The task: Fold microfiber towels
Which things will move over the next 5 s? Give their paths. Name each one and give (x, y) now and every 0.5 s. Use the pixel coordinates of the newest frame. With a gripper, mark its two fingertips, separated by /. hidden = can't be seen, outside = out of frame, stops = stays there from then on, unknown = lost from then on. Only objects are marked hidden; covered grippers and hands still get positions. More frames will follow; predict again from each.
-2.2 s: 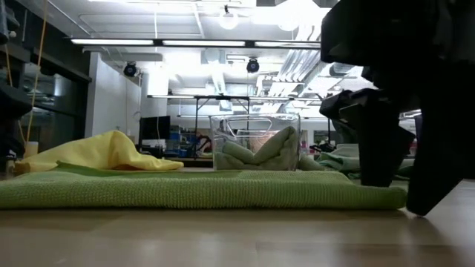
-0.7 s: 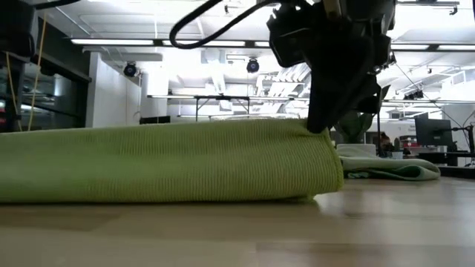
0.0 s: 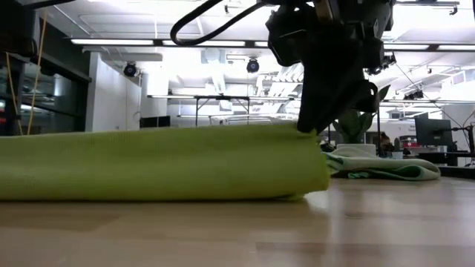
lime green microfiber towel: (145, 165) (134, 180) (134, 180) (134, 180) (134, 180) (130, 177) (122, 170) (113, 162) (124, 153) (147, 142) (204, 142)
robot's left gripper: outside outside outside outside outside outside outside outside outside (89, 43)/(89, 43) (125, 47)/(125, 47)
robot's right gripper: (304, 132)/(306, 136) (288, 126)/(303, 142) (292, 116)/(299, 132) (291, 114)/(299, 132) (290, 114)/(298, 132) (290, 114)/(298, 132) (287, 111)/(295, 130) (277, 106)/(286, 125) (273, 106)/(282, 124) (237, 81)/(250, 103) (319, 83)/(319, 97)

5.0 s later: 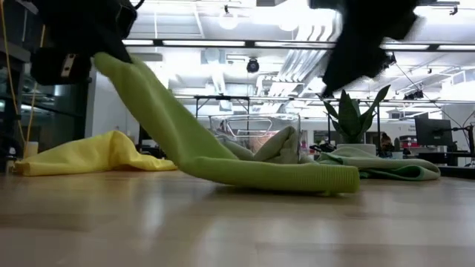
lime green microfiber towel: (204, 142) (205, 120) (207, 98) (217, 74) (228, 42) (230, 12) (221, 6) (213, 7) (194, 34) (168, 84) (147, 132)
robot's left gripper: (125, 47)/(125, 47) outside outside outside outside outside outside outside outside outside (68, 56)/(68, 56)
robot's right gripper: (319, 83)/(319, 97) (365, 121)/(365, 121) (325, 72)/(325, 72) (310, 68)/(310, 68) (293, 28)/(293, 28) (224, 14)/(224, 14) outside outside (211, 48)/(211, 48) (220, 86)/(220, 86) (246, 128)/(246, 128)

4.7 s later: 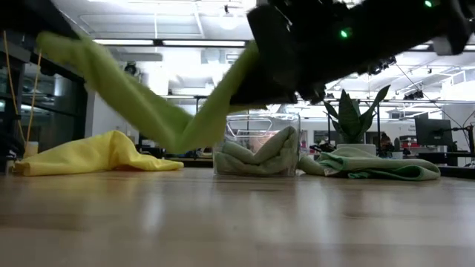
lime green microfiber towel: (157, 106) (140, 150) (119, 166) (109, 174) (106, 175) (103, 175) (105, 157) (93, 158) (70, 182) (70, 180) (114, 154)
robot's left gripper: (79, 23)/(79, 23) (64, 77)/(64, 77) outside outside outside outside outside outside outside outside outside
robot's right gripper: (227, 100)/(227, 100) (253, 138)/(253, 138) (283, 183)/(283, 183) (265, 183)/(265, 183) (224, 182)/(226, 184) (219, 176)/(221, 178) (236, 208)/(238, 209) (271, 184)/(271, 184) (304, 184)/(304, 184) (303, 169)/(303, 169) (319, 115)/(319, 115)

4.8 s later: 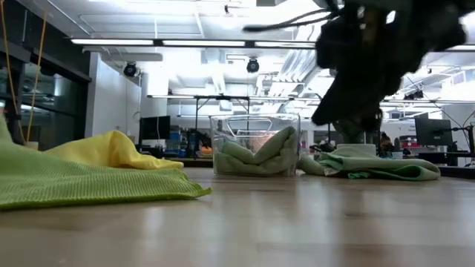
lime green microfiber towel: (68, 177) (183, 118) (271, 78) (240, 117) (177, 161) (186, 173) (189, 176) stops
robot's left gripper: outside (133, 27)/(133, 27) outside outside (126, 75)/(125, 73) (92, 87)/(79, 69) (36, 118)/outside (32, 159)/outside (6, 177)/outside (16, 159)/(16, 159) (10, 154)/(10, 154)
robot's right gripper: (312, 124)/(312, 124) (325, 113)/(325, 113) (346, 112)/(346, 112) (362, 89)/(362, 89) (356, 90)/(356, 90) (354, 90)/(354, 90) (352, 91)/(352, 91) (353, 93)/(353, 93) (352, 94)/(352, 94) (347, 64)/(347, 64) (375, 119)/(358, 128)

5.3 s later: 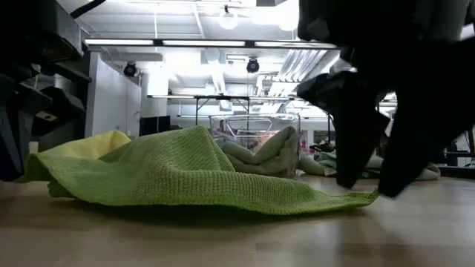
lime green microfiber towel: (191, 175) (190, 177) (197, 130) (226, 101) (289, 117) (317, 125) (379, 129) (386, 78) (270, 113) (315, 141) (353, 148)
robot's left gripper: (7, 156)/(7, 156) outside outside outside outside (124, 11)/(124, 11) (117, 2)/outside outside outside outside (203, 65)/(200, 45)
robot's right gripper: (379, 196)/(344, 188) (384, 214)/(369, 208) (397, 100)/(397, 100) outside (331, 14)/(331, 14) (335, 7)/(335, 7) outside outside outside outside outside

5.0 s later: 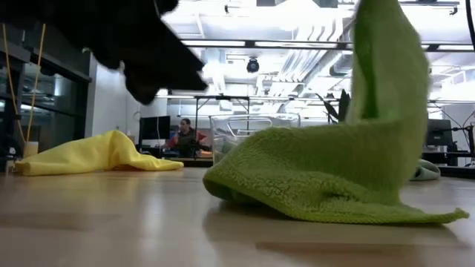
lime green microfiber towel: (353, 148) (359, 150) (359, 150) (358, 150) (343, 146) (253, 114) (231, 85) (242, 109) (239, 136) (232, 151) (235, 143)
robot's left gripper: (203, 65)/(200, 45) (239, 135)/(232, 141) (231, 146)/(214, 158) (239, 142)/(227, 154) (236, 135)/(235, 135) outside outside outside (122, 31)/(122, 31) (19, 26)/(19, 26) outside
robot's right gripper: outside outside outside outside outside (383, 19)/(383, 19) (347, 25)/(347, 25) (350, 35)/(350, 35) (365, 83)/(365, 83) (411, 61)/(411, 61) outside

